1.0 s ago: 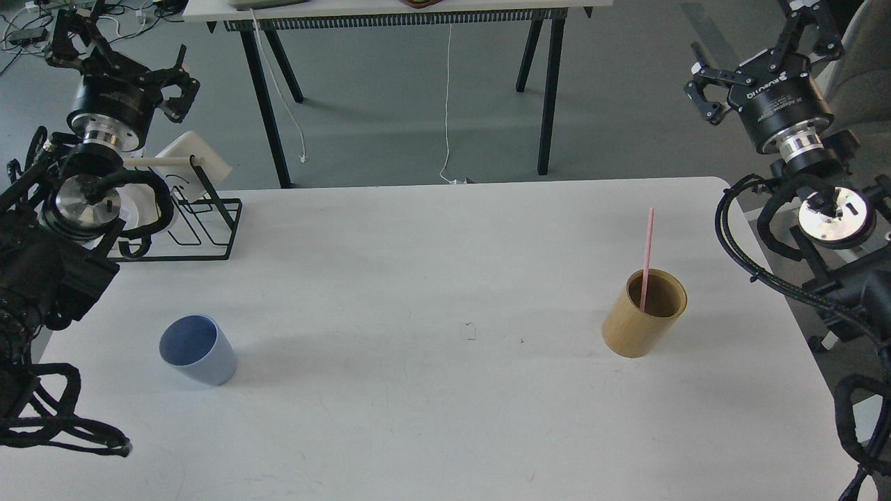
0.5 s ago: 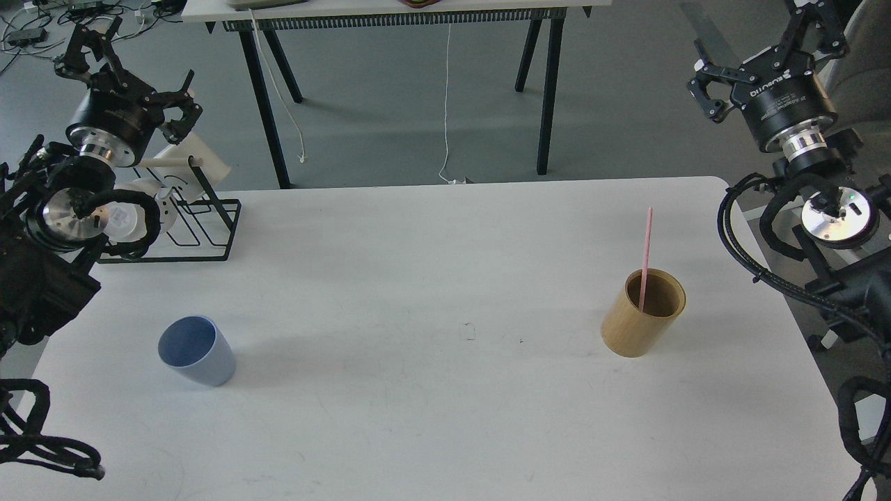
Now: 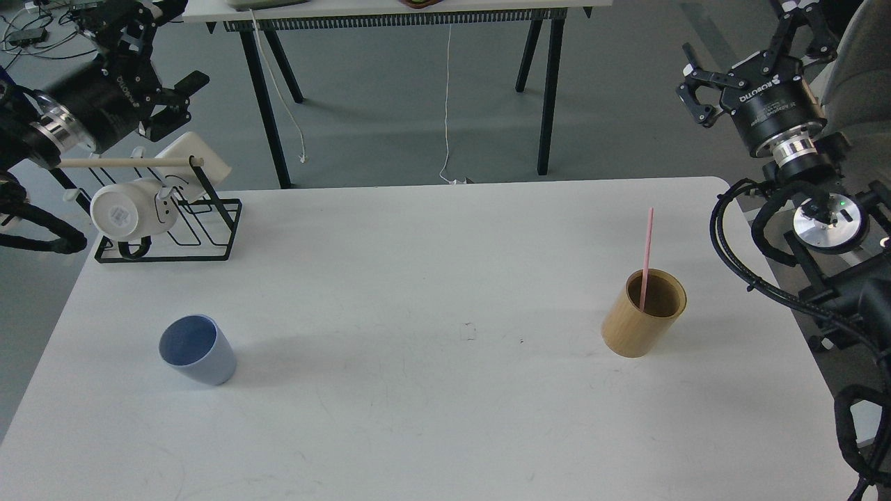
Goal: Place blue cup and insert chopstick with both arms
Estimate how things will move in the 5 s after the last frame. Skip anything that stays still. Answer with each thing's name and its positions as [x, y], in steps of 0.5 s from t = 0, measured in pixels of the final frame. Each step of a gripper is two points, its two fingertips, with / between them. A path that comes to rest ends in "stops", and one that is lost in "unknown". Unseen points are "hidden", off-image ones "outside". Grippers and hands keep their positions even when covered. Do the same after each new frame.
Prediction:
blue cup: [198, 349] [198, 349] [198, 349] [198, 349] [219, 340] [359, 295] [493, 337] [485, 357] [469, 356] stops
robot's left gripper: [187, 19]/[207, 80] [267, 208]/[237, 216] [210, 313]/[176, 294] [184, 322]/[165, 312] [195, 326]/[193, 324] [318, 252]/[316, 250] [505, 313]/[503, 310] [483, 329]/[482, 326] [464, 322]/[458, 310] [495, 266]/[467, 229] outside/[405, 52]
robot's right gripper: outside/[689, 38] outside/[700, 32] outside/[707, 15] outside/[712, 3] outside outside outside outside outside outside outside/[776, 31]

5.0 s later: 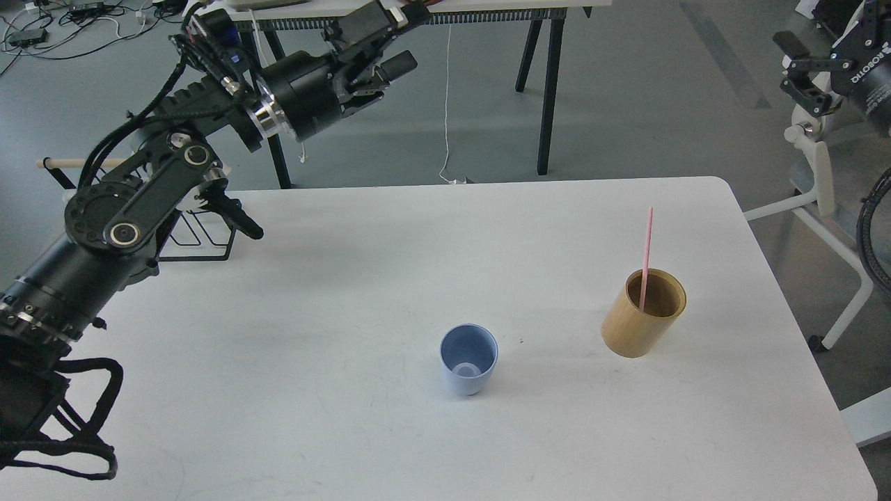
pink chopstick: [646, 271] [646, 271] [646, 271] [646, 271] [656, 259] [666, 205] [535, 177] [481, 246] [472, 286] [462, 316] [466, 316]
robot's left gripper: outside/[402, 48] outside [107, 26]/[177, 69] [106, 33]/[177, 73] [108, 34]/[179, 73] [104, 31]/[175, 71] [107, 30]/[177, 72] [102, 32]/[173, 73] [98, 37]/[169, 77] stops
robot's right gripper: outside/[774, 33] [713, 79]/[740, 106] [665, 216]/[700, 214] [639, 243]/[653, 241] [641, 245]/[641, 245] [694, 149]/[694, 149] [539, 112]/[539, 112] [467, 218]/[467, 218] [476, 251]/[478, 250] [460, 269]/[476, 261] [499, 112]/[534, 121]

